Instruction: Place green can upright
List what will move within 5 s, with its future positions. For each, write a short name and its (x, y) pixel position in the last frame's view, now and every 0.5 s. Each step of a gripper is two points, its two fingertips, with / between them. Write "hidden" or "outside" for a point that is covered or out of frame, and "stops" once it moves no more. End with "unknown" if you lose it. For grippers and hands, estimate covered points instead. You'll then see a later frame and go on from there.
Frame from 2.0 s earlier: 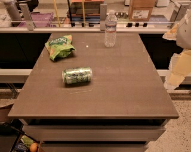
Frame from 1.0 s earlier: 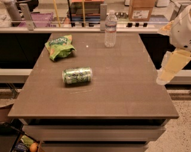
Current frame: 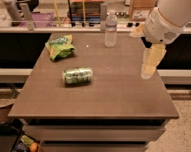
robot gripper: (145, 77)/(130, 35) (133, 79)/(122, 36) (121, 80)/(115, 37) (111, 82)/(106, 39) (106, 83)/(97, 43) (102, 86)/(92, 48) (99, 85)/(90, 48) (94, 83)/(86, 47) (89, 83)/(81, 48) (83, 87)/(76, 52) (80, 89)/(74, 55)

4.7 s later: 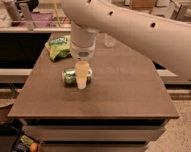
green soda can: (77, 75) (77, 75) (77, 75) (77, 75) (77, 75) (77, 73) (77, 73) (79, 73) (83, 70) (86, 66) (84, 61)
robot gripper: (81, 88)/(75, 53) (79, 90)/(73, 56) (79, 91)/(74, 58) (80, 92)/(76, 60) (80, 89)/(77, 63) (79, 84)/(77, 66) (79, 83)/(78, 68) (81, 82)/(79, 68) (85, 79)/(83, 65) (87, 75)/(86, 61) (85, 71)/(84, 56)

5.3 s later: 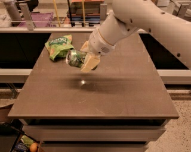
green soda can: (82, 60) (77, 60) (73, 60) (72, 58) (70, 57) (69, 59) (69, 63) (72, 64) (74, 65) (76, 66) (76, 65)
robot gripper: (83, 69)/(82, 54) (77, 70)/(77, 54) (72, 70)/(73, 54) (69, 68)/(71, 53) (67, 67)/(70, 52) (66, 70)/(69, 54) (65, 73)/(68, 57) (66, 74)/(71, 59) (68, 74)/(73, 60) stops

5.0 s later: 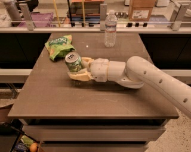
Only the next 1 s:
robot gripper: (69, 74)/(74, 60) (68, 75)/(73, 60) (65, 78)/(70, 59)

